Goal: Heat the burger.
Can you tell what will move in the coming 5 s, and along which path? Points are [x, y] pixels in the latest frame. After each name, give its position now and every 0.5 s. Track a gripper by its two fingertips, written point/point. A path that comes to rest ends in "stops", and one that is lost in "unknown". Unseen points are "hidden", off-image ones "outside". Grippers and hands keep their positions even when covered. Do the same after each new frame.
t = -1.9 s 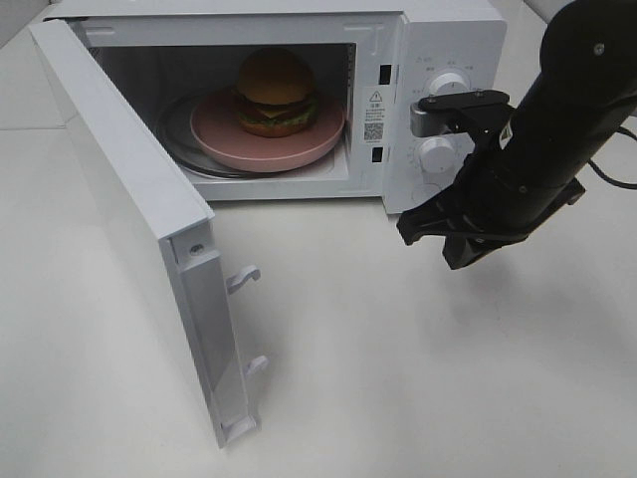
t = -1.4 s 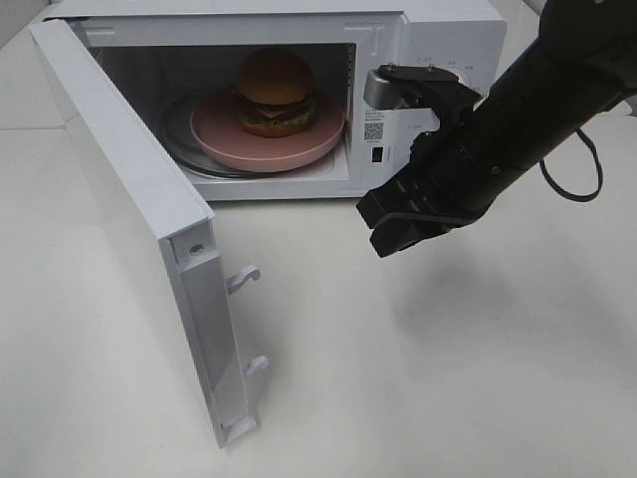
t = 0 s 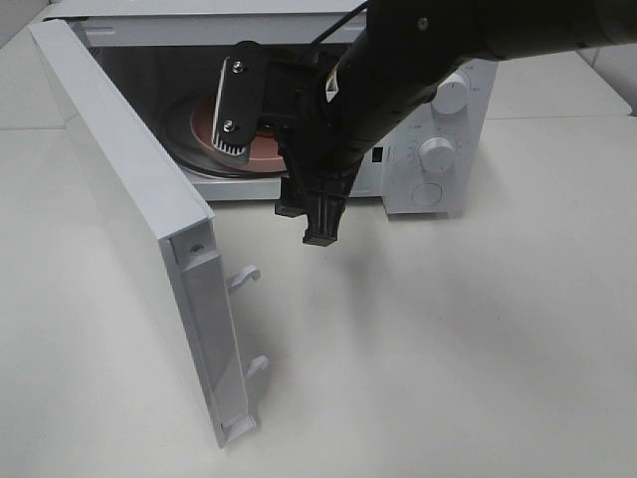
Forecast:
pink plate: [268, 129] [268, 129] [268, 129] [268, 129] [268, 129] [268, 129] [267, 129] [266, 129] [266, 129] [265, 135] [266, 144]
burger: [276, 93] [276, 93] [276, 93] [276, 93] [276, 93] [276, 93] [276, 92] [277, 91] [278, 91] [276, 97] [274, 106]
right gripper: [285, 208]/[295, 124] [262, 185]/[274, 106] [259, 185]/[270, 112] [265, 184]/[272, 121] [269, 182]/[274, 125] [273, 180]/[275, 129] [275, 176]/[276, 137] [276, 173]/[277, 147] [277, 170]/[278, 156] [280, 173]/[279, 163] [287, 180]/[285, 170]

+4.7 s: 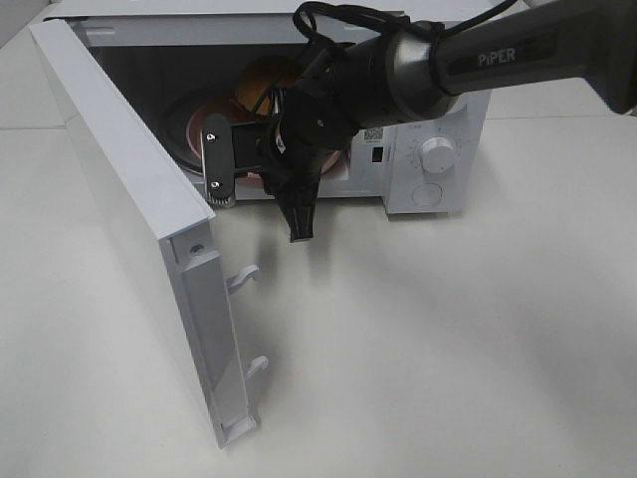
pink plate: [265, 139] [265, 147] [262, 153] [264, 158] [284, 185] [287, 176] [328, 203] [373, 235] [440, 281] [517, 293] [571, 279]
burger: [275, 101] [271, 107] [266, 110] [263, 116] [276, 146] [279, 136] [316, 162] [359, 192] [428, 232] [514, 244] [578, 235]
right gripper: [282, 175]/[281, 165] [290, 182]/[288, 172] [298, 187]/[295, 177] [312, 189]/[308, 179] [336, 214]/[332, 204] [344, 204]/[339, 194] [390, 233]/[385, 223] [439, 267]/[434, 257] [503, 316]/[498, 306] [566, 332]/[563, 321] [608, 319]/[607, 308]

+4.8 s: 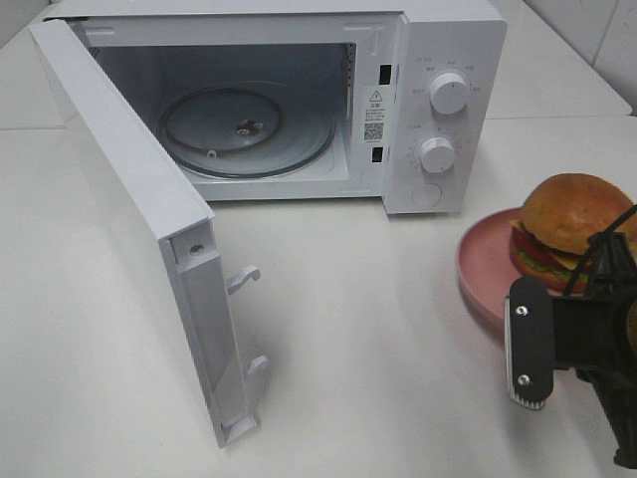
pink plate: [566, 278] [577, 280] [587, 283] [577, 281] stops
burger: [574, 234] [584, 237] [593, 239] [586, 239] stops
right gripper: [605, 320]/[604, 309] [612, 319]/[612, 307] [618, 318]/[619, 306] [547, 337]/[597, 249] [549, 236]/[565, 202] [541, 266]/[551, 232] [538, 283]/[546, 245] [544, 265]/[549, 227] outside outside outside

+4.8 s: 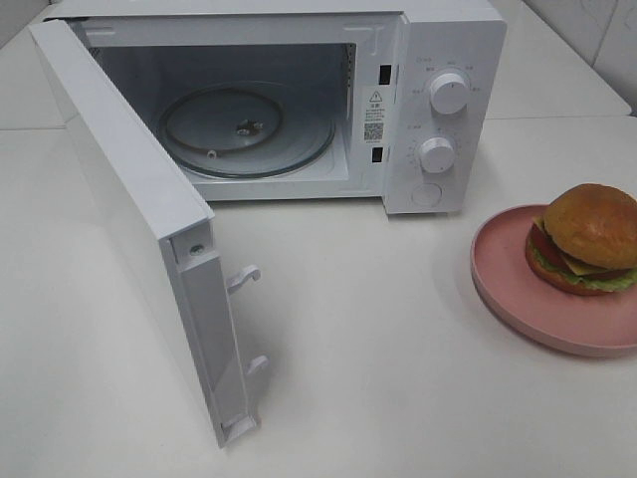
white microwave door: [147, 221] [147, 221] [147, 221] [163, 213] [198, 184] [225, 142] [229, 123] stops
left gripper: outside outside outside [84, 192]/[69, 163] [158, 176]/[137, 145] [227, 160]/[205, 127] [310, 147]/[284, 113] [367, 140]/[340, 107] [338, 131]/[314, 102] [207, 83]/[187, 60] [27, 20]/[10, 3]

